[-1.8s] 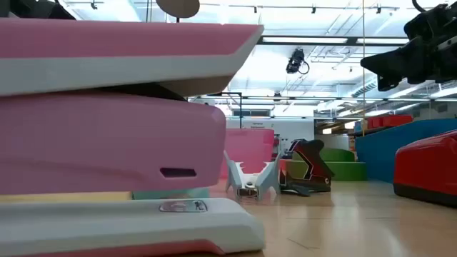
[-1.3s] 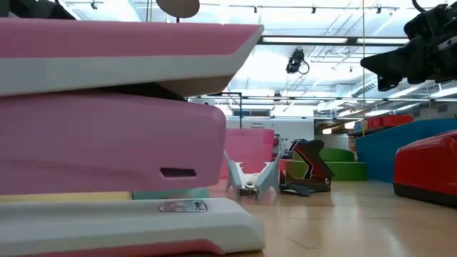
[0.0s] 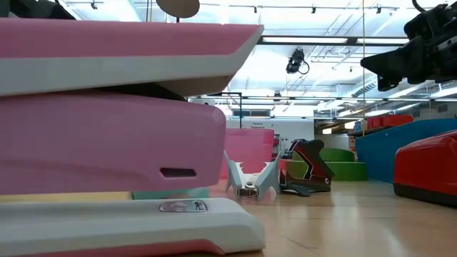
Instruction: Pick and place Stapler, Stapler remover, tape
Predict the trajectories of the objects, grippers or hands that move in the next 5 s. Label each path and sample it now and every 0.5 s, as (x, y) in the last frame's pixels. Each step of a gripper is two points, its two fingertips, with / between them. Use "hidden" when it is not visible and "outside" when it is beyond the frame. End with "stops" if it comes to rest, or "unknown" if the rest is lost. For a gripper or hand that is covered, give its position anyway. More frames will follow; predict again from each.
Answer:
robot's right gripper: (361, 64)/(360, 65) (361, 64)/(360, 65) (361, 64)/(360, 65) (361, 64)/(360, 65) (361, 64)/(360, 65) (361, 63)/(360, 64) (358, 51)/(357, 52) (355, 27)/(355, 29) outside outside (326, 19)/(326, 20)

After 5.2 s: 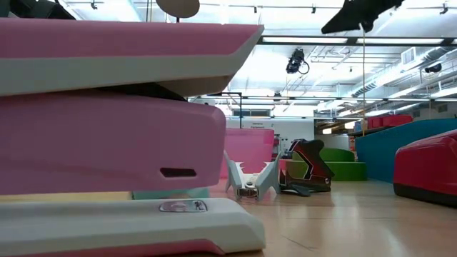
robot's right gripper: (321, 33)/(322, 33) (311, 64)/(312, 64) (305, 92)/(305, 92) (301, 110)/(302, 110) (298, 113)/(302, 113) (295, 110)/(297, 113) (295, 142)/(299, 143) (287, 145)/(292, 146) (284, 146)/(291, 147) (287, 164)/(293, 164) (289, 167)/(292, 167)

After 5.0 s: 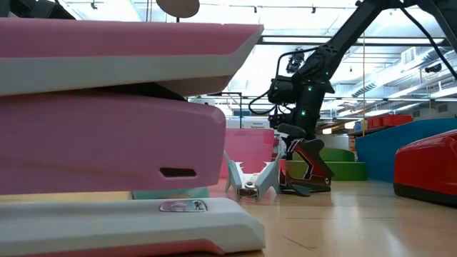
red tape roll: (299, 165) (299, 165) (303, 133) (321, 105) (340, 85) (382, 99) (421, 116) hidden hidden hidden hidden
robot's right gripper: (289, 167)/(292, 167) (290, 167)/(292, 167) (294, 134)/(296, 135) (315, 103)/(316, 105) (338, 83)/(337, 86) (384, 81)/(381, 85) (444, 117)/(435, 122) (443, 137)/(429, 143) (445, 127)/(424, 138) (360, 62)/(350, 74) (328, 76)/(326, 85)

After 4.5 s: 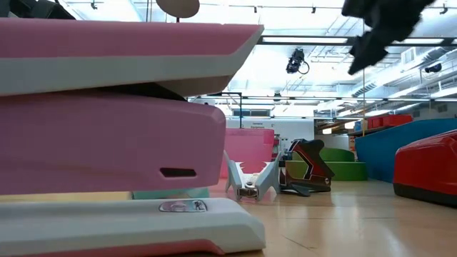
robot's right gripper: (360, 62)/(350, 74) (328, 76)/(326, 85) (321, 115)/(320, 120) (322, 141)/(320, 145) (319, 150)/(317, 154) (317, 150)/(317, 153) (317, 149)/(317, 154) (317, 156)/(318, 160) stops

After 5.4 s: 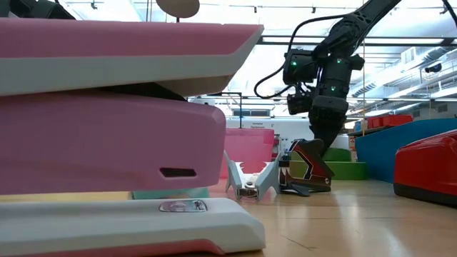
green tape roll: (321, 158) (315, 122) (334, 96) (369, 101) (413, 84) (425, 91) (437, 98) (447, 104) hidden hidden hidden
robot's right gripper: (318, 157)/(318, 158) (312, 120)/(312, 122) (332, 90)/(331, 93) (372, 93)/(369, 98) (446, 70)/(432, 77) outside outside outside outside/(435, 79) (385, 64)/(369, 70) (348, 70)/(341, 79)

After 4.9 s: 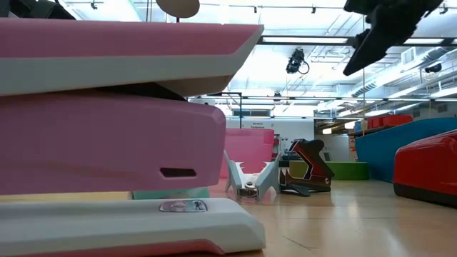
green tape roll: (329, 171) (329, 171) (329, 171) (329, 171) (329, 171) (329, 171) (329, 171) (328, 171) (328, 170) (328, 170) (331, 144)
robot's right gripper: (354, 66)/(345, 74) (332, 93)/(326, 102) (331, 134)/(323, 138) (327, 154)/(321, 157) (319, 153)/(315, 156) (322, 156)/(318, 160) (330, 171)/(325, 173) (330, 172)/(326, 173) (329, 172)/(327, 172) (330, 172)/(328, 173) (323, 142)/(321, 142)

